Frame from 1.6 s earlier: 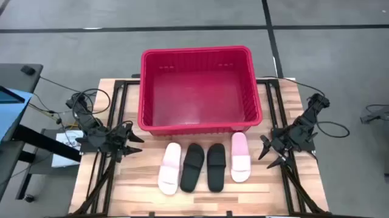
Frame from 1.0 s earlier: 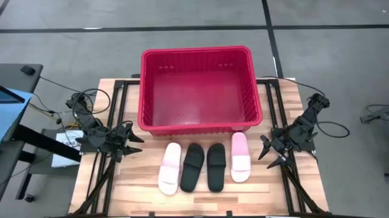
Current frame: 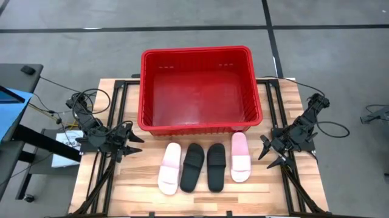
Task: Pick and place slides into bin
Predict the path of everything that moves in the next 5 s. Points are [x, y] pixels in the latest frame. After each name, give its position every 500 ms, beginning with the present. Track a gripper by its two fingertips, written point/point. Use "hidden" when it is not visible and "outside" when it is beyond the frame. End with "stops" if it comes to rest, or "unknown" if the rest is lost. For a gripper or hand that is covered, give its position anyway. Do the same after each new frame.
robot's left gripper: [144, 143]/[142, 151] [144, 143]/[142, 151] [144, 143]/[142, 151] [145, 138]/[144, 145] [145, 139]/[144, 147] [145, 139]/[143, 147] [138, 162]/[132, 169] [149, 154]/[146, 165] [167, 169]/[164, 179] [165, 183]/[162, 192] [168, 187]/[164, 196]

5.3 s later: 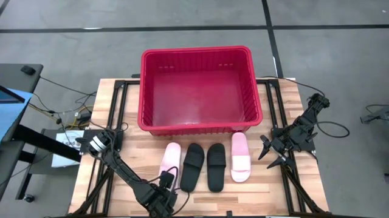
pink slide sandal: [170, 168] [168, 168] [166, 171] [160, 188] [165, 202] [165, 176] [163, 133] [161, 90] [165, 75] [171, 90] [169, 97]
robot's left gripper: [169, 186]/[166, 195] [169, 189]/[169, 189] [161, 193]/[161, 193] [154, 208]/[154, 208] [161, 216]/[161, 216] [161, 191]/[161, 191] [158, 150]/[158, 150] [163, 105]/[163, 105] [168, 92]/[168, 92] [171, 101]/[171, 101] [170, 102]/[170, 102]

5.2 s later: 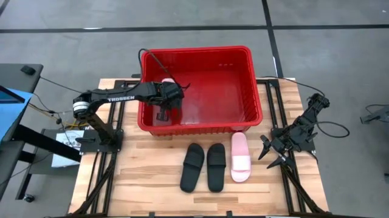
robot's left gripper: [170, 104]/[170, 104] [166, 108]/[166, 108] [167, 108]/[166, 110] [167, 107]/[166, 111] [166, 103]/[164, 108] [179, 81]/[180, 86] [181, 81]/[182, 86] [178, 95]/[180, 101] [177, 112]/[177, 119] stops
robot's right gripper: [267, 168]/[259, 160] [267, 168]/[259, 160] [267, 168]/[259, 160] [267, 168]/[259, 160] [267, 168]/[259, 160] [267, 168]/[259, 160] [267, 168]/[259, 160] [267, 168]/[259, 160] [267, 168]/[259, 160] [266, 168]/[259, 160] [255, 151]/[251, 146]

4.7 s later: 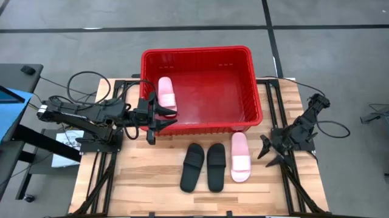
pink slide sandal: [241, 157] [241, 157] [241, 157] [241, 157] [241, 157] [242, 157] [244, 158] [246, 159] [246, 158] [234, 149] [215, 139]
robot's right gripper: [264, 165]/[257, 158] [258, 150]/[252, 146] [252, 155]/[248, 147] [253, 162]/[253, 155] [247, 163]/[247, 154] [245, 165]/[244, 158] [247, 164]/[247, 164] [249, 168]/[248, 168] [251, 171]/[251, 171] [241, 158]/[241, 158] [220, 150]/[220, 150]

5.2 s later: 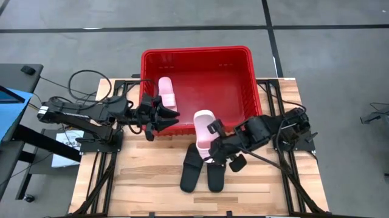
pink slide sandal: [207, 136] [203, 133] [205, 135] [204, 136] [201, 134] [197, 130] [191, 124] [180, 112] [166, 88] [169, 78] [167, 87]
robot's left gripper: [180, 114]/[179, 120] [192, 120]/[191, 126] [192, 115]/[192, 121] [192, 115]/[192, 121] [198, 115]/[198, 121] [198, 113]/[199, 115] [194, 108]/[194, 110] [181, 97]/[182, 100] [164, 72]/[164, 74] [170, 62]/[171, 63] [169, 70]/[170, 71]
robot's right gripper: [215, 147]/[215, 147] [210, 144]/[210, 144] [214, 147]/[214, 147] [213, 148]/[213, 148] [209, 145]/[209, 145] [209, 145]/[209, 145] [209, 137]/[207, 132] [216, 117]/[216, 106] [233, 93]/[238, 82] [238, 70]/[243, 61] [241, 62]/[247, 53]

